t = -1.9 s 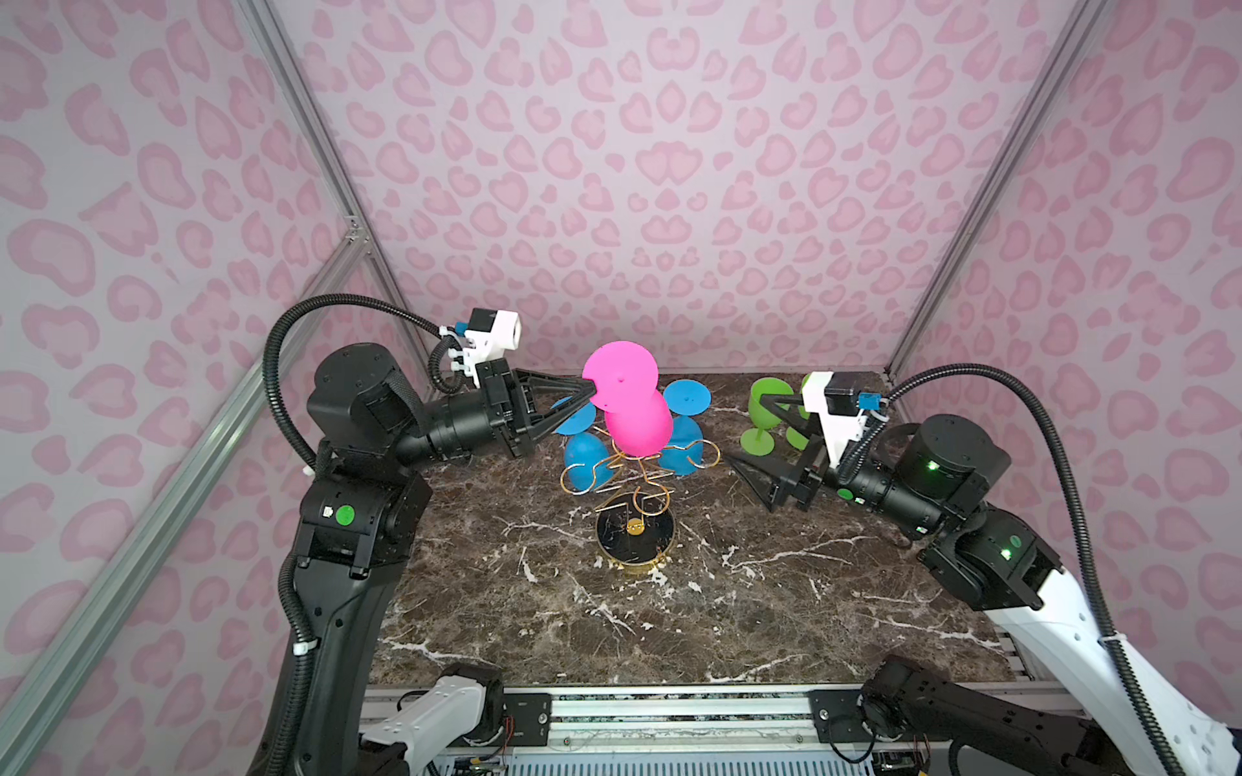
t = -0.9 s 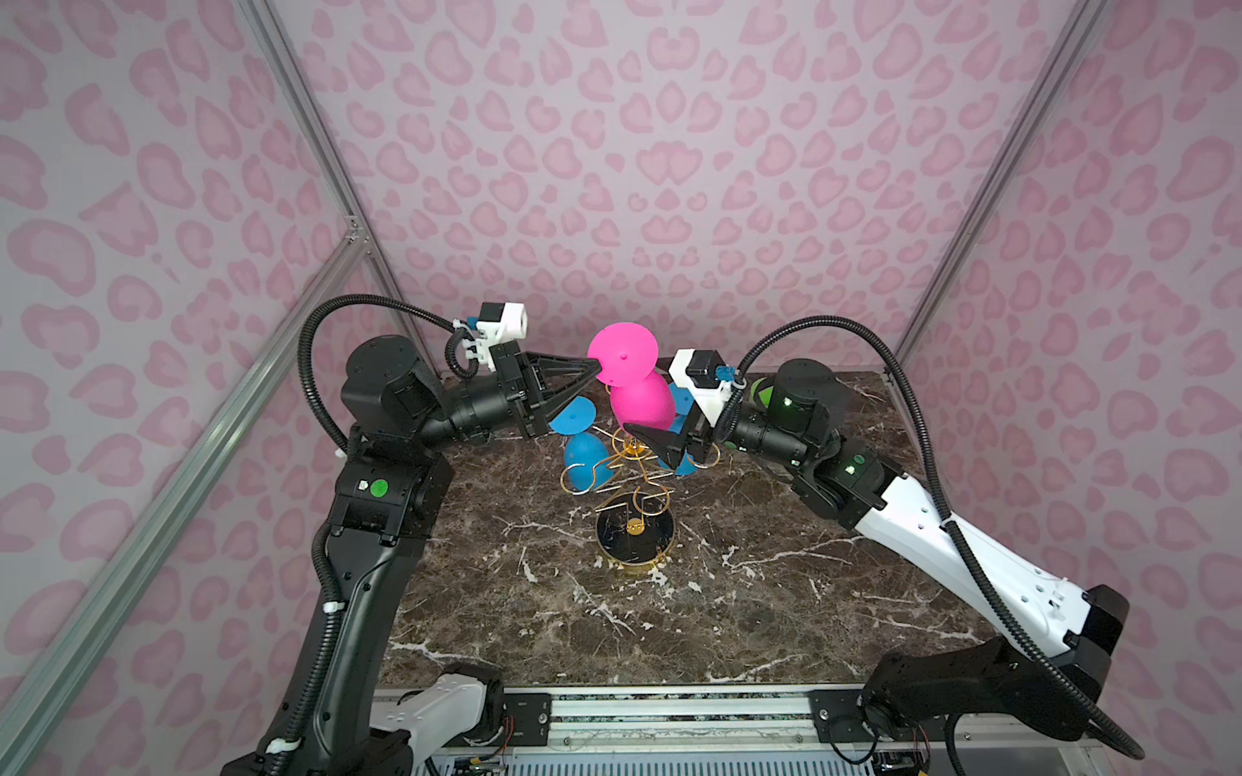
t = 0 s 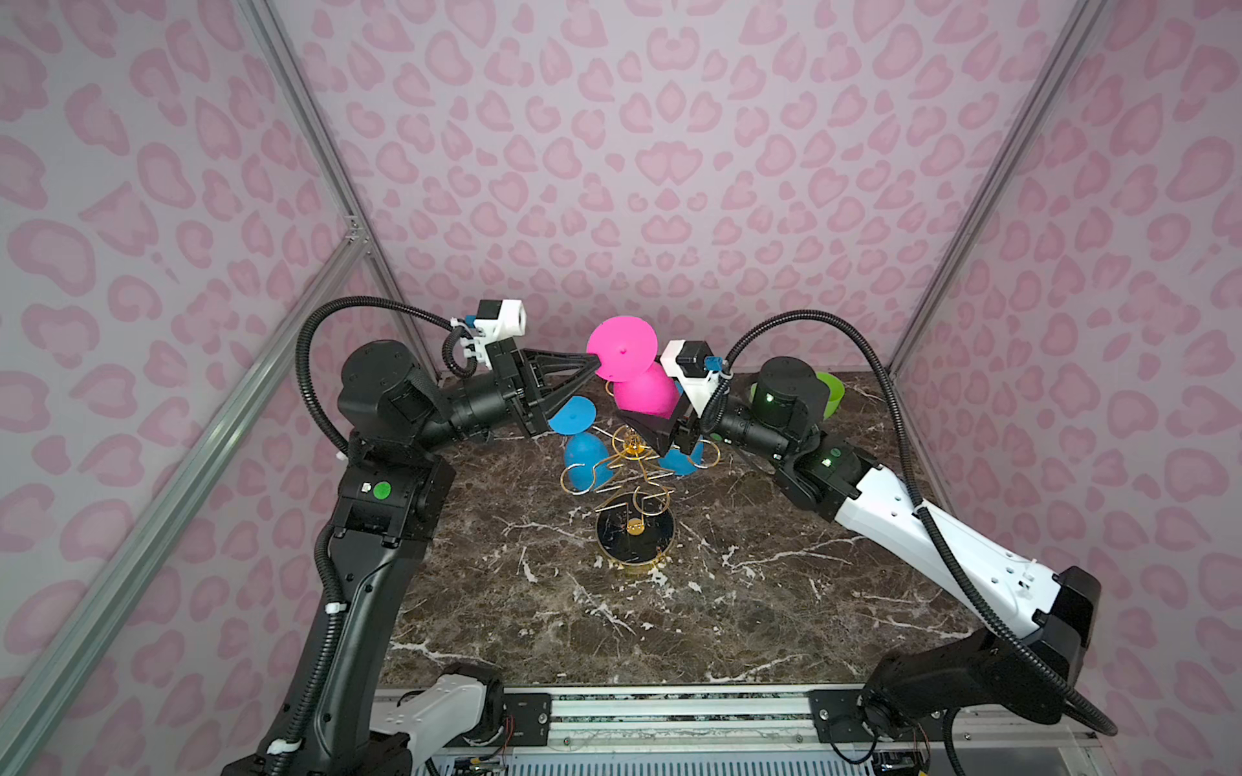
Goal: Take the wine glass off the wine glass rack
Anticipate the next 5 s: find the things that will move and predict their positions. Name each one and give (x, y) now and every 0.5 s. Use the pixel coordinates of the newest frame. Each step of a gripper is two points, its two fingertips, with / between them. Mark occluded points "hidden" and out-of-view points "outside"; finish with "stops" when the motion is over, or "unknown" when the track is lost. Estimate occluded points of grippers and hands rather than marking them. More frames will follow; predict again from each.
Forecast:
pink wine glass: (639, 376) (649, 366) (698, 357) (743, 364) (742, 381) (719, 383) (706, 384) (694, 385) (684, 381) (682, 364) (679, 347)
robot's left gripper: (598, 363)/(597, 361) (596, 363)/(595, 357) (587, 355)/(586, 339) (557, 304)/(579, 314) (616, 302)/(634, 337) (642, 315)/(654, 351) (648, 316)/(659, 348) (651, 321)/(656, 335) (648, 319)/(649, 323) (632, 311)/(634, 314) (604, 304)/(606, 305)
robot's right gripper: (618, 411)/(647, 361) (624, 408)/(651, 365) (668, 379)/(700, 347) (727, 405)/(762, 379) (721, 412)/(754, 388) (693, 412)/(724, 388) (673, 417)/(702, 394) (664, 421)/(692, 398) (665, 420)/(701, 391) (721, 426)/(759, 389) (766, 414)/(796, 392)

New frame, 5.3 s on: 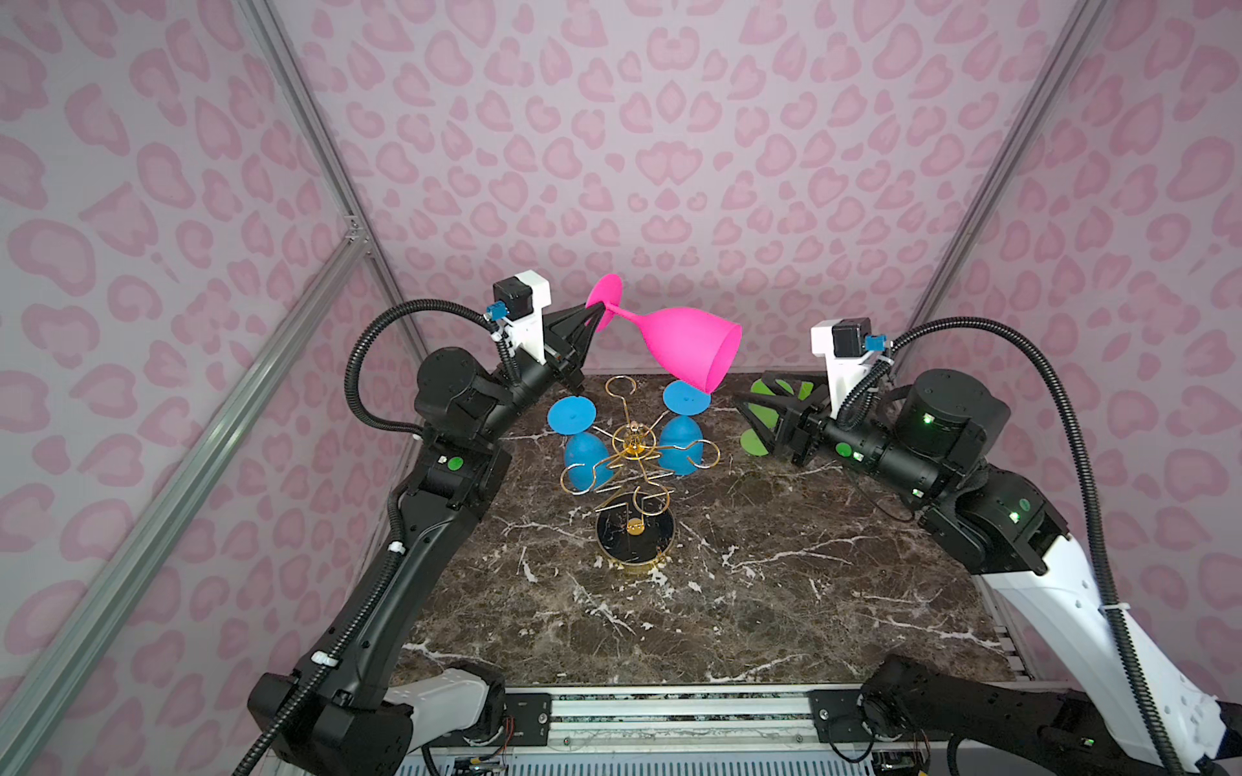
pink wine glass: (677, 338) (677, 345) (678, 342) (717, 337) (788, 389) (824, 479) (856, 499) (852, 477) (848, 455) (818, 447) (756, 455)
robot's left gripper: (601, 304)/(603, 306) (601, 313)/(603, 315) (604, 315)/(606, 317) (594, 307)/(615, 321) (516, 312)/(569, 330) (440, 362)/(508, 368) (431, 384)/(500, 388) (427, 392)/(501, 401) stops
robot's right gripper: (735, 396)/(764, 377) (724, 363)/(749, 349) (709, 338)/(717, 334) (725, 333)/(726, 332) (835, 375)/(837, 375) (852, 497)/(854, 497) (887, 497)/(890, 497) (899, 456)/(902, 456) (895, 440)/(897, 440) (841, 446)/(844, 446) (778, 448)/(779, 447)

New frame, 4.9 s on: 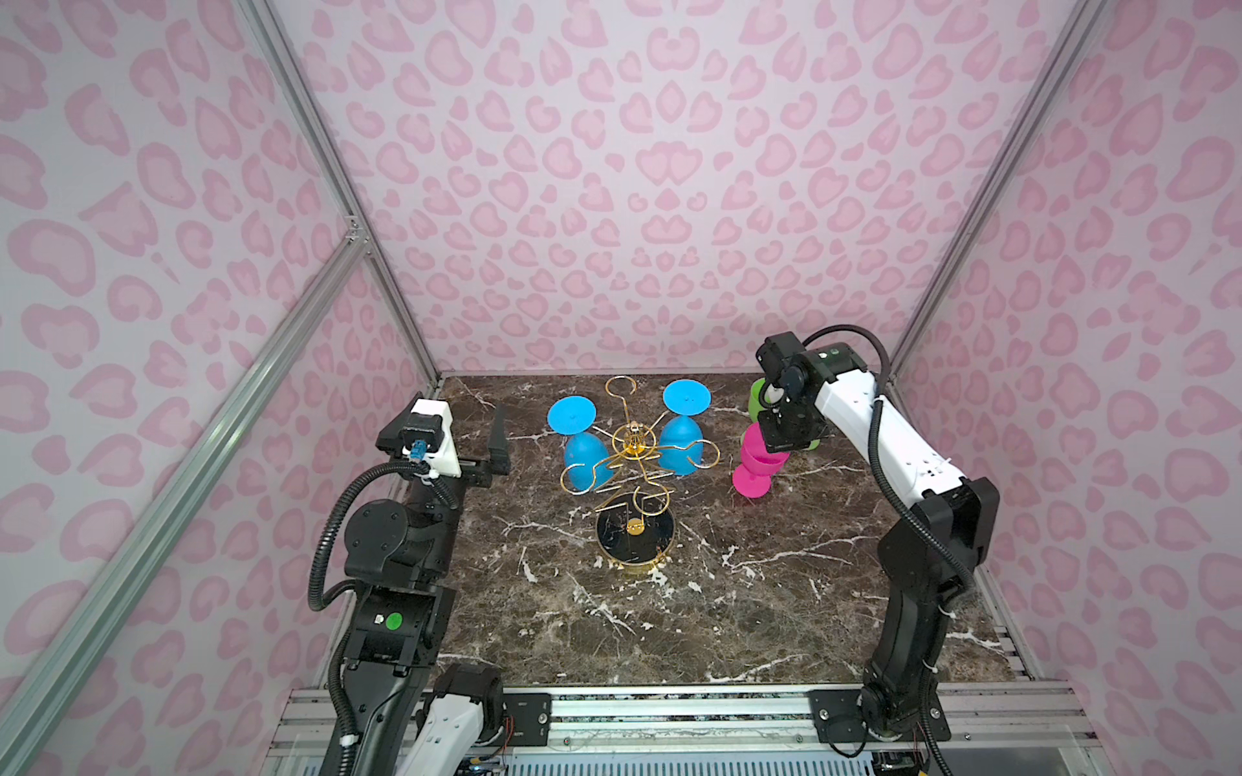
pink wine glass: (761, 458) (740, 447) stops
robot's left gripper: (423, 394)/(499, 403) (420, 393)/(495, 401) (419, 393)/(494, 400) (419, 394)/(494, 400) (403, 394)/(476, 387) (439, 400)/(492, 382) (512, 427)/(535, 408) (538, 430)/(552, 416) (544, 431)/(555, 418) (553, 430)/(562, 420) (556, 426)/(560, 421)
robot's right gripper: (784, 448)/(786, 448) (761, 436)/(763, 436) (754, 430)/(756, 430) (748, 427)/(758, 425) (755, 398)/(771, 397) (797, 399)/(834, 396) (792, 413)/(840, 397) (792, 428)/(839, 413) stops

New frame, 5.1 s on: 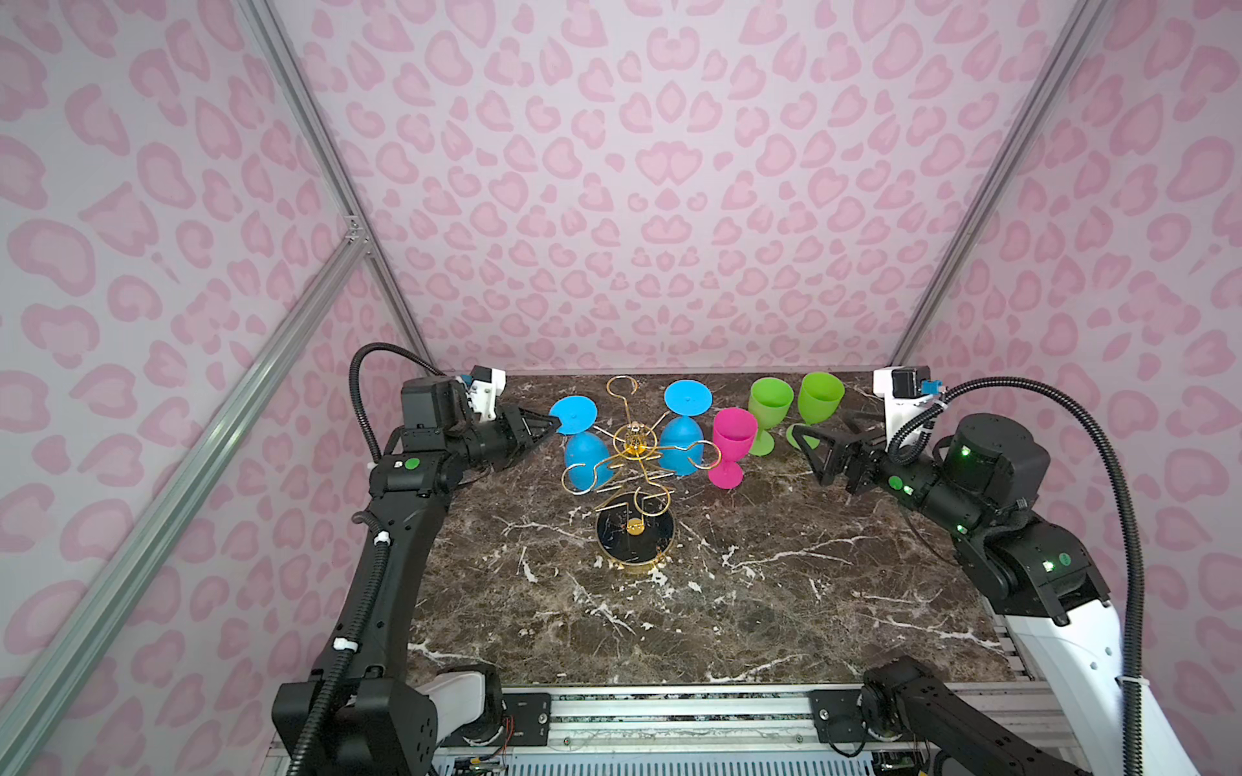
blue wine glass: (582, 446) (578, 442) (578, 441) (577, 440) (576, 438) (581, 440) (587, 442) (588, 437) (588, 430) (584, 422) (565, 409)
robot's left gripper: (556, 426)/(560, 421) (555, 424)/(558, 421) (557, 421)/(558, 420) (556, 419)/(557, 418) (560, 416)/(560, 415) (563, 419)/(564, 418) (567, 420)/(567, 419) (572, 421)/(572, 420) (571, 412)/(572, 411) (569, 399)/(570, 398) (545, 388)/(546, 386)

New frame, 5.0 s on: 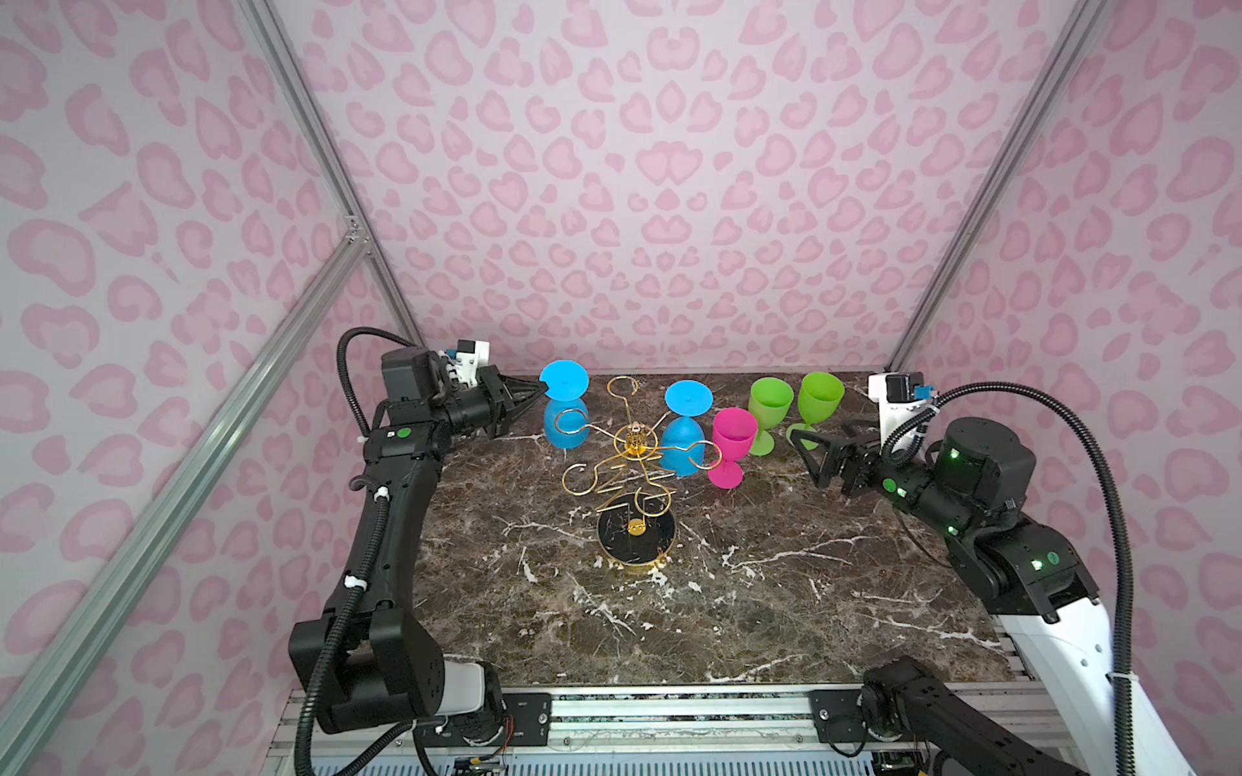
blue wine glass: (565, 409) (512, 369) (506, 324) (559, 291) (619, 291) (650, 301) (655, 305) (653, 305) (654, 305) (671, 302) (717, 317)
robot's left gripper: (545, 388)/(545, 386) (487, 354)/(487, 353) (474, 316)/(474, 315) (514, 275)/(513, 274) (576, 276)/(575, 275) (601, 288)/(601, 286) (604, 293)/(603, 291) (605, 293)/(604, 291) (605, 292)/(604, 290) (611, 299)/(601, 279) (607, 289)/(606, 279)
robot's right gripper: (793, 433)/(840, 421) (794, 428)/(841, 416) (781, 395)/(826, 377) (736, 379)/(782, 346) (685, 389)/(735, 333) (662, 359)/(714, 301) (646, 338)/(697, 285) (632, 331)/(681, 280) (633, 330)/(674, 287) (647, 334)/(685, 296) (700, 340)/(740, 309)

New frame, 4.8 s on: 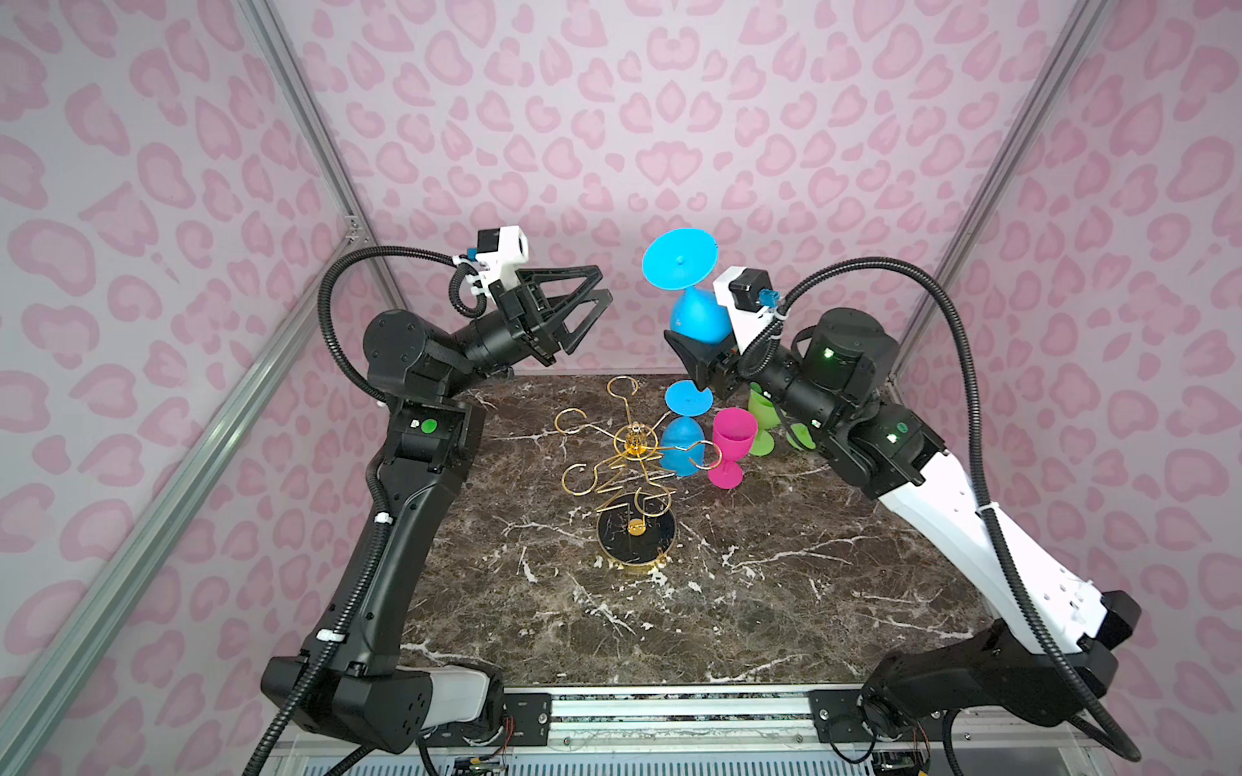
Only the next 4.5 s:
blue wine glass: (695, 299) (751, 343) (729, 363) (706, 382) (683, 392) (671, 396) (671, 396) (677, 386) (686, 368) (677, 339)
robot's left gripper: (609, 294)/(599, 273) (595, 283)/(607, 288) (614, 300)/(634, 334) (633, 314)/(648, 348) (638, 324)/(649, 352) (637, 329)/(646, 350) (641, 338)/(642, 340) (635, 327)/(637, 330) (624, 312)/(626, 314) (604, 302)/(606, 303)
robot's right gripper: (668, 333)/(706, 299) (723, 379)/(760, 352) (712, 400)/(746, 375) (685, 414)/(716, 389) (663, 426)/(693, 402) (652, 429)/(680, 407) (647, 429)/(675, 410) (662, 415)/(693, 395) (713, 401)/(739, 380) (768, 415)/(792, 397)

